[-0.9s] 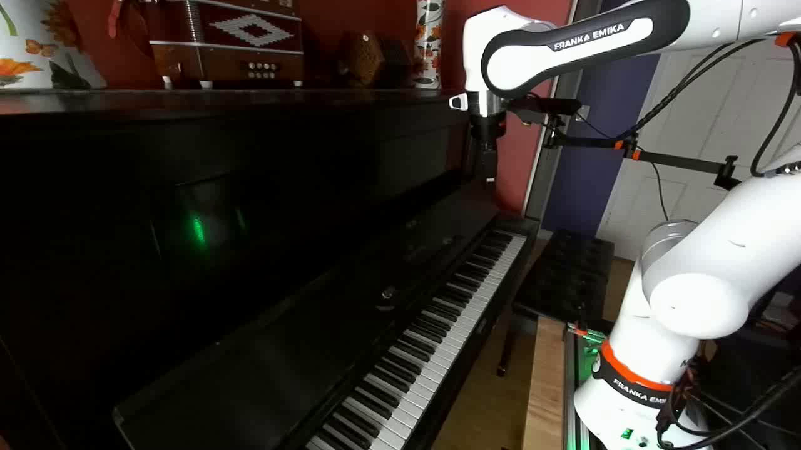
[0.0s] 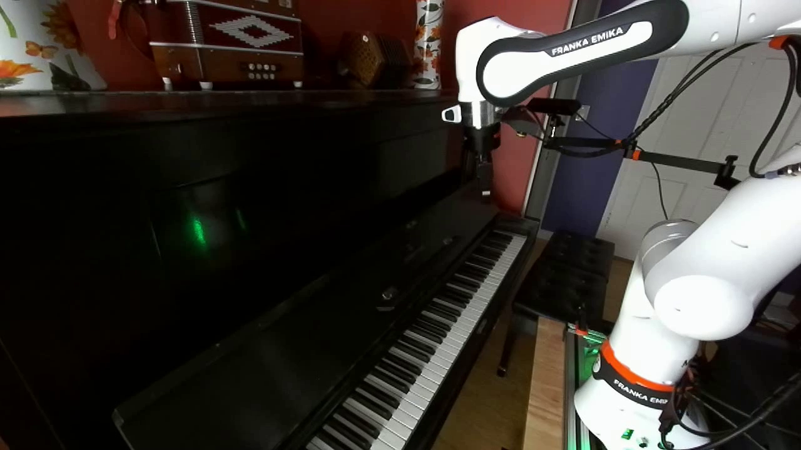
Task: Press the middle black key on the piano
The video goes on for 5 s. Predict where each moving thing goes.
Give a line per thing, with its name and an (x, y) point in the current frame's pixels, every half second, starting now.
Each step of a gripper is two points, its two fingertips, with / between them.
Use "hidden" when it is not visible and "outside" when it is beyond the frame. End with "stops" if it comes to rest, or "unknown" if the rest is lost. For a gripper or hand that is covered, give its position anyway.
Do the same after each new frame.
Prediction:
gripper: (485, 185)/(488, 201) (475, 222)/(478, 238) (481, 230)/(486, 246) (475, 279)/(475, 301) (472, 276)/(472, 298) (444, 304)/(435, 327) (428, 341)/(422, 352) (419, 360)/(419, 360) (414, 361)/(414, 361) (408, 366)/(408, 367) (406, 368)/(406, 368)

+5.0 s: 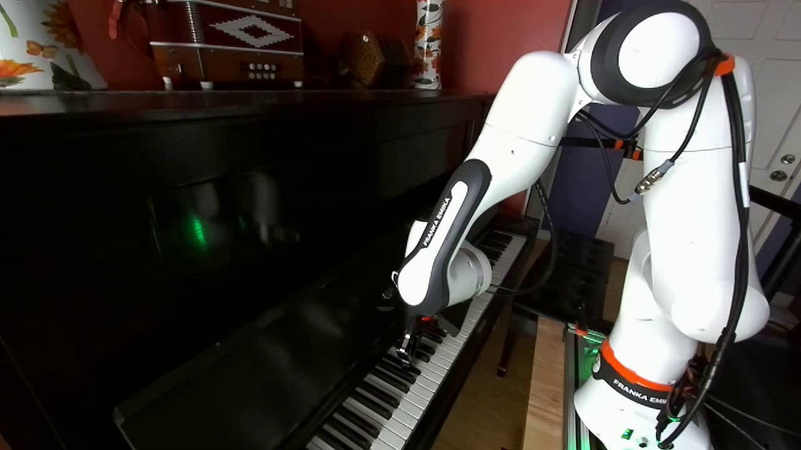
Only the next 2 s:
gripper: (406, 368)/(406, 368) (404, 358)/(401, 363) (403, 327)/(392, 344) (423, 296)/(405, 317) (437, 266)/(416, 283)

